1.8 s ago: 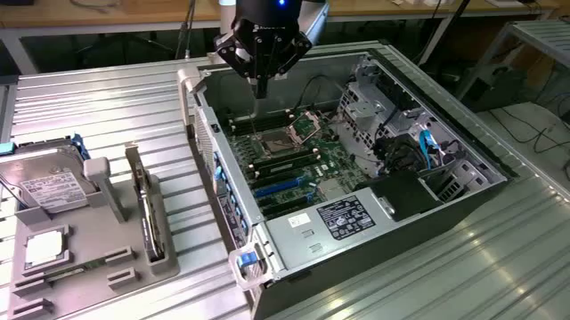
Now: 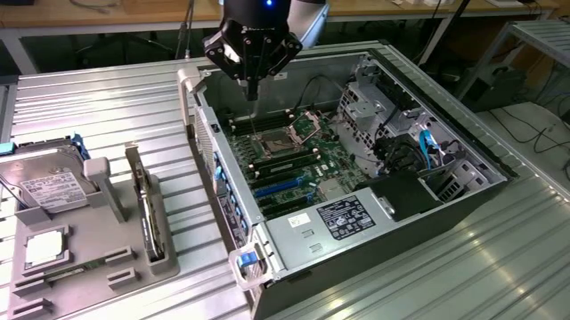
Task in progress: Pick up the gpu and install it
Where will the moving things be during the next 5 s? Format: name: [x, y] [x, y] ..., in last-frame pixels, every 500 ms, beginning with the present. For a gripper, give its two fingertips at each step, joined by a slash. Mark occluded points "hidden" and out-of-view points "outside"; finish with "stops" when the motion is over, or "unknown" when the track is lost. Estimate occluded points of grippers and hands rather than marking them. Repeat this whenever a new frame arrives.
gripper: [251, 96]/[251, 96] [249, 96]/[248, 97] [244, 98]/[244, 98] [239, 99]/[239, 99] [234, 100]/[234, 100] [231, 101]/[230, 101] [228, 103]/[228, 103] [225, 106]/[224, 106] [221, 109]/[220, 109] [216, 112]/[215, 112] [210, 114]/[209, 114]

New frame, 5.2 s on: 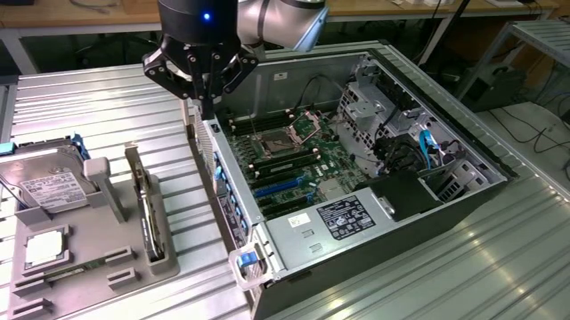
gripper: [208, 115]/[208, 115] [204, 117]/[204, 117] [199, 119]/[198, 119] [195, 121]/[194, 121] [189, 123]/[189, 123] [183, 126]/[183, 126] [178, 128]/[177, 128] [174, 129]/[173, 129] [169, 131]/[168, 131] [162, 133]/[162, 133] [155, 136]/[154, 136]

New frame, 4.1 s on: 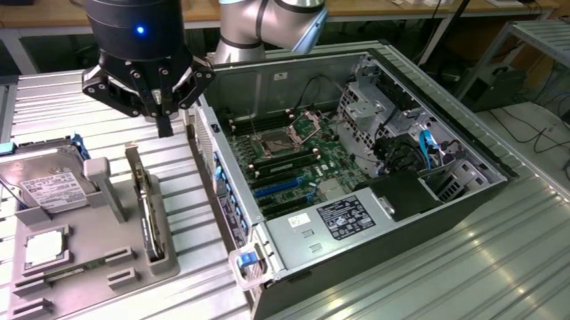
gripper: [167, 132]/[167, 132] [161, 134]/[161, 134] [153, 137]/[153, 137] [145, 142]/[144, 142] [140, 146]/[139, 146] [131, 150]/[131, 150] [126, 151]/[125, 152] [120, 154]/[120, 154] stops

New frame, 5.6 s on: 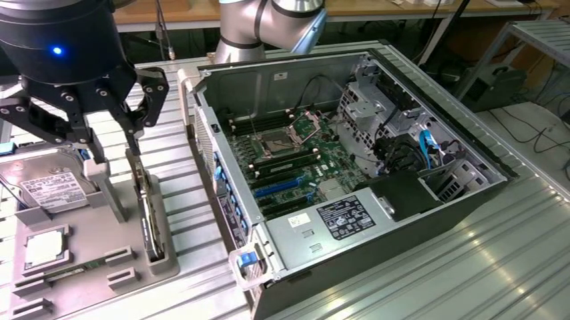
gripper: [132, 151]/[107, 157] [142, 147]/[94, 159] [142, 148]/[95, 160] [143, 152]/[97, 165] [145, 156]/[99, 169] [147, 162]/[101, 175] [147, 163]/[103, 176] [148, 164]/[105, 177] [149, 165]/[106, 178] [149, 167]/[108, 179] [150, 170]/[110, 182]

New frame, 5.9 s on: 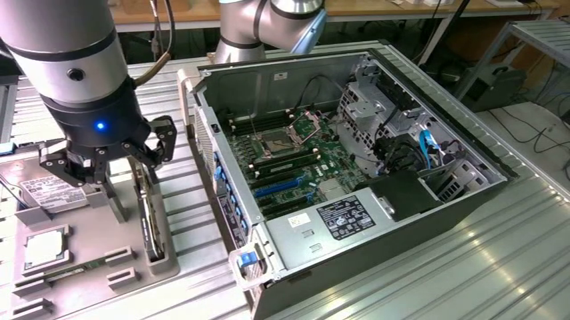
gripper: [153, 179]/[114, 191] [155, 183]/[117, 195] [156, 187]/[119, 199] [157, 191]/[120, 203] [158, 194]/[122, 206] [159, 198]/[124, 209] [161, 201]/[125, 211] [162, 204]/[127, 214] [163, 208]/[129, 218] [164, 211]/[130, 221] [164, 212]/[131, 222]

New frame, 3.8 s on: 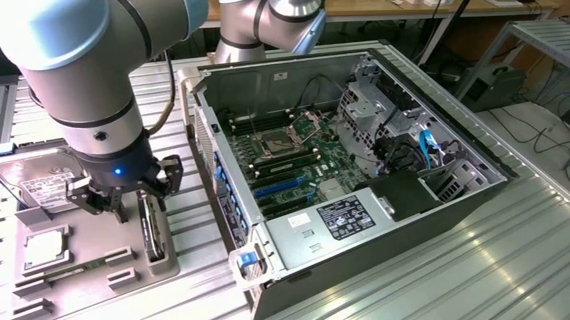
gripper: [162, 206]/[128, 216] [163, 209]/[130, 220] [164, 212]/[131, 222] [164, 212]/[131, 222] [164, 210]/[131, 220] [164, 210]/[131, 220] [161, 211]/[134, 219] [160, 212]/[137, 218] [160, 212]/[137, 218] [156, 213]/[142, 217] [156, 213]/[142, 217]

